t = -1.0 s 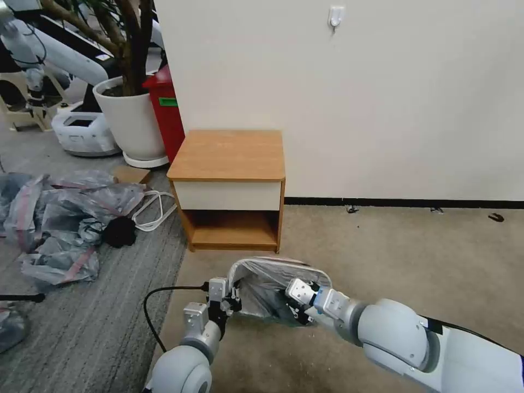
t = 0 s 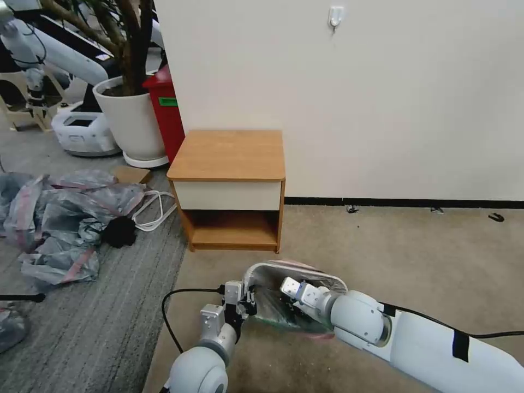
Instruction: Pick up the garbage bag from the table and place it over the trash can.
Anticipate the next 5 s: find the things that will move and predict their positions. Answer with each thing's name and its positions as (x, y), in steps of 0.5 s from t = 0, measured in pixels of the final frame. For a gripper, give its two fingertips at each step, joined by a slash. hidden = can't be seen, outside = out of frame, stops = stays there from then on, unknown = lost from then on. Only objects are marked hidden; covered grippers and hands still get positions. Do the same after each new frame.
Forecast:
gray plastic garbage bag: (295, 298) (297, 297) (297, 297) (296, 297) (296, 298) (295, 295) (291, 290) (286, 286) (278, 286) (271, 288) (266, 294)
green trash can: (292, 298) (294, 298) (294, 297) (293, 297) (294, 298) (292, 295) (289, 290) (284, 286) (276, 286) (269, 288) (263, 294)
robot's left gripper: (254, 282)/(254, 282) (255, 282)/(255, 282) (254, 281)/(255, 281) (253, 279)/(254, 279) (255, 280)/(255, 280) (254, 279)/(254, 279) (250, 276)/(251, 276) (248, 275)/(248, 275) (239, 275)/(240, 275) (225, 283)/(226, 282) (218, 289)/(219, 289)
robot's right gripper: (283, 289)/(283, 290) (283, 290)/(283, 290) (287, 289)/(287, 289) (284, 289)/(284, 289) (285, 289)/(285, 289) (284, 288)/(284, 288) (284, 284)/(284, 284) (285, 272)/(285, 272) (306, 225)/(306, 225) (331, 186)/(331, 186) (342, 184)/(332, 186)

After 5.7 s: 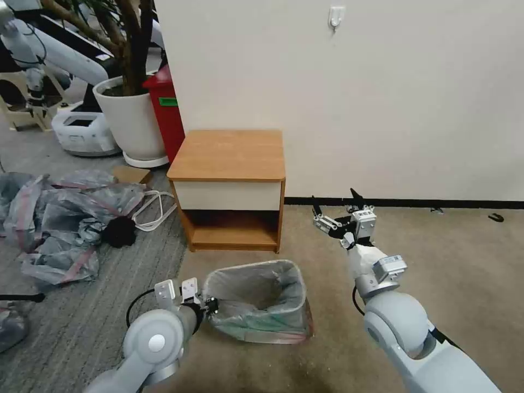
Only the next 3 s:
robot's left gripper: (216, 302)/(216, 302) (218, 310)/(219, 309) (208, 315)/(227, 309) (212, 306)/(233, 299) (200, 267)/(228, 265) (164, 248)/(201, 250) (142, 255)/(183, 256)
robot's right gripper: (352, 191)/(314, 198) (353, 192)/(314, 200) (354, 192)/(316, 199) (355, 192)/(317, 199) (385, 184)/(342, 191) (404, 194)/(357, 204) (389, 233)/(346, 239)

